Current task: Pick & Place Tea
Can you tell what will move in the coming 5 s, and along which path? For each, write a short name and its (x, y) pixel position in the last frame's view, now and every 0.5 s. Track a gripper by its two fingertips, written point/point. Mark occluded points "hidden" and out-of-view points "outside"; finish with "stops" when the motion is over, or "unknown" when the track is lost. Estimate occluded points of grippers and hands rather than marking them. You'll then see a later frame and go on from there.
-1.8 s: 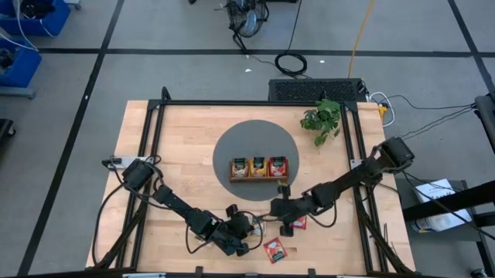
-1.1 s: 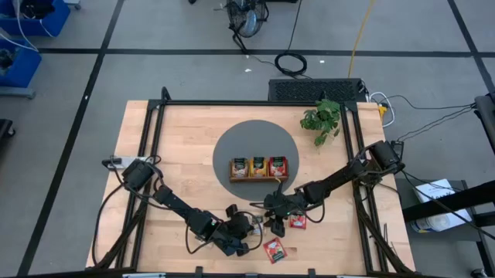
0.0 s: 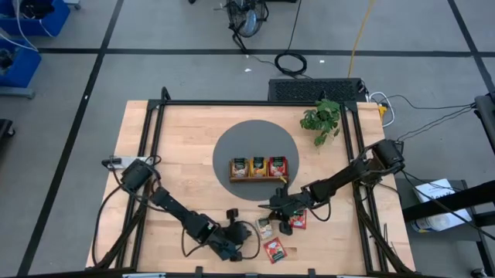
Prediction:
grey tea packet: (265, 228) (257, 213) (249, 197) (242, 173) (239, 164) stops
red tea packet: (298, 219) (298, 219) (298, 219) (298, 219) (298, 219) (298, 219) (298, 219) (298, 219) (296, 218) (286, 218) (274, 217)
robot's left gripper: (252, 233)/(252, 234) (244, 248)/(244, 250) (240, 247)/(240, 249) (235, 246)/(235, 247) (235, 244)/(235, 245) (235, 243)/(235, 245) (240, 247)/(240, 248) (263, 235)/(263, 237) (259, 228)/(260, 229) (257, 232)/(257, 233) (255, 224)/(255, 226)
robot's right gripper: (268, 217)/(268, 217) (265, 213)/(265, 213) (253, 189)/(253, 189) (245, 166)/(245, 166) (244, 167)/(244, 167) (244, 167)/(244, 162) (269, 188)/(268, 184) (296, 231)/(296, 231) (295, 224)/(295, 224) (275, 221)/(275, 221) (260, 219)/(260, 219)

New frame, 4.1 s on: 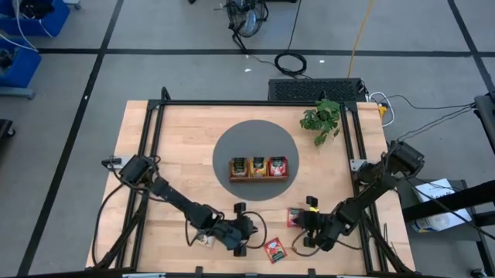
red tea packet: (295, 218) (284, 217) (272, 217) (262, 216) (262, 214) (263, 215) (263, 215) (263, 215) (262, 216) (261, 219) (265, 219)
robot's left gripper: (258, 230)/(258, 231) (257, 232)/(257, 234) (255, 224)/(255, 225) (259, 225)/(259, 226) (258, 224)/(258, 226) (256, 226)/(256, 227) (255, 227)/(256, 227) (256, 227)/(256, 228) (256, 227)/(256, 228) (255, 238)/(254, 242) (251, 223)/(252, 232)
robot's right gripper: (293, 222)/(293, 222) (271, 220)/(271, 220) (260, 219)/(260, 219) (260, 219)/(260, 219) (259, 225)/(259, 224) (266, 218)/(267, 212) (268, 214)/(270, 206) (265, 219)/(266, 212) (267, 218)/(267, 216) (266, 217)/(266, 217) (271, 216)/(271, 216)

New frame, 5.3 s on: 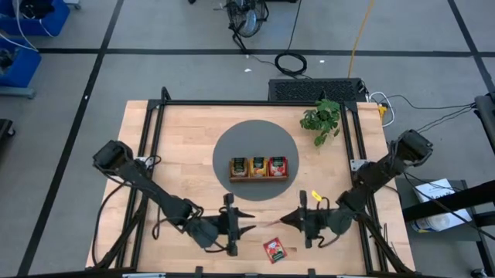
red tea packet: (273, 223) (271, 218) (270, 216) (267, 215) (263, 214) (261, 213) (260, 213) (260, 212) (266, 197) (276, 173) (278, 164)
robot's left gripper: (256, 218)/(256, 227) (265, 214)/(266, 228) (265, 208)/(266, 216) (264, 216)/(264, 216) (257, 214)/(257, 214) (257, 213)/(257, 213) (257, 213)/(257, 213) (258, 213)/(258, 213) (255, 213)/(256, 221) (249, 215)/(250, 226) (248, 216)/(249, 228)
robot's right gripper: (280, 219)/(280, 219) (277, 213)/(277, 213) (276, 213)/(276, 213) (275, 212)/(275, 212) (277, 215)/(276, 208) (266, 212)/(265, 204) (263, 211)/(262, 205) (263, 209)/(263, 209) (262, 204)/(262, 204) (278, 172)/(278, 172) (282, 162)/(282, 162)

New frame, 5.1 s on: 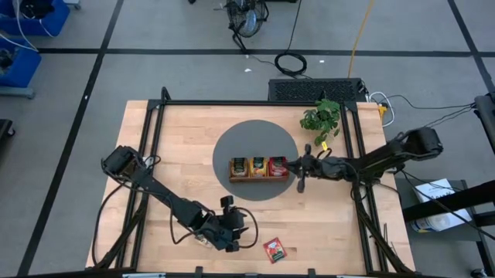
grey tea packet: (205, 236) (205, 236) (205, 236) (205, 236) (205, 236) (206, 236) (208, 235) (212, 235) (215, 235) (228, 228) (230, 227)
robot's left gripper: (248, 216)/(249, 228) (247, 217)/(249, 228) (244, 219)/(246, 231) (242, 230)/(243, 241) (212, 236)/(215, 245) (203, 245)/(203, 246) (195, 232)/(196, 232) (205, 224)/(205, 224) (200, 240)/(200, 241) (223, 238)/(224, 239) (223, 242)/(223, 242)
robot's right gripper: (281, 163)/(281, 163) (279, 166)/(279, 166) (278, 168)/(279, 162) (279, 207)/(277, 195) (277, 233)/(275, 229) (254, 229)/(254, 228) stops

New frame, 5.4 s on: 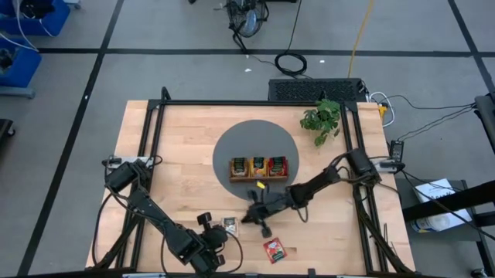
grey tea packet: (230, 227) (230, 227) (234, 226) (235, 226) (233, 225) (236, 224) (238, 222) (238, 222) (238, 224) (240, 225) (243, 227)
robot's left gripper: (225, 234)/(225, 234) (227, 233)/(227, 233) (227, 231)/(228, 232) (230, 231)/(230, 231) (230, 235)/(231, 236) (229, 232)/(229, 232) (231, 230)/(231, 230) (232, 230)/(233, 231) (233, 237)/(234, 241) (230, 227)/(231, 231) (238, 224)/(241, 235)
robot's right gripper: (240, 222)/(240, 222) (239, 219)/(239, 215) (241, 219)/(240, 214) (244, 222)/(243, 217) (245, 223)/(244, 217) (247, 228)/(246, 223) (245, 226)/(244, 221) (244, 226)/(244, 224) (242, 223)/(242, 223) (250, 226)/(250, 226) (250, 219)/(250, 219)

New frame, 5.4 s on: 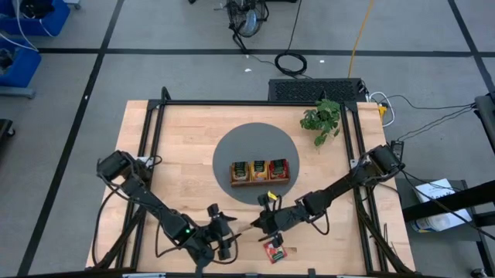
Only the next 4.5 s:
grey tea packet: (245, 229) (244, 226) (244, 226) (243, 228) (240, 228) (240, 228) (241, 227) (241, 227) (240, 207) (241, 174)
robot's left gripper: (238, 219)/(242, 234) (241, 227)/(241, 228) (240, 228)/(240, 228) (240, 229)/(240, 229) (237, 230)/(237, 230) (239, 226)/(239, 226) (239, 226)/(239, 226) (239, 227)/(239, 230) (231, 232)/(233, 242) (223, 236)/(224, 238)
robot's right gripper: (250, 224)/(250, 224) (250, 224)/(250, 224) (250, 224)/(249, 223) (255, 224)/(253, 215) (250, 229)/(248, 220) (248, 227)/(246, 219) (248, 228)/(247, 224) (247, 223)/(247, 223) (244, 209)/(244, 209) (243, 172)/(243, 172)

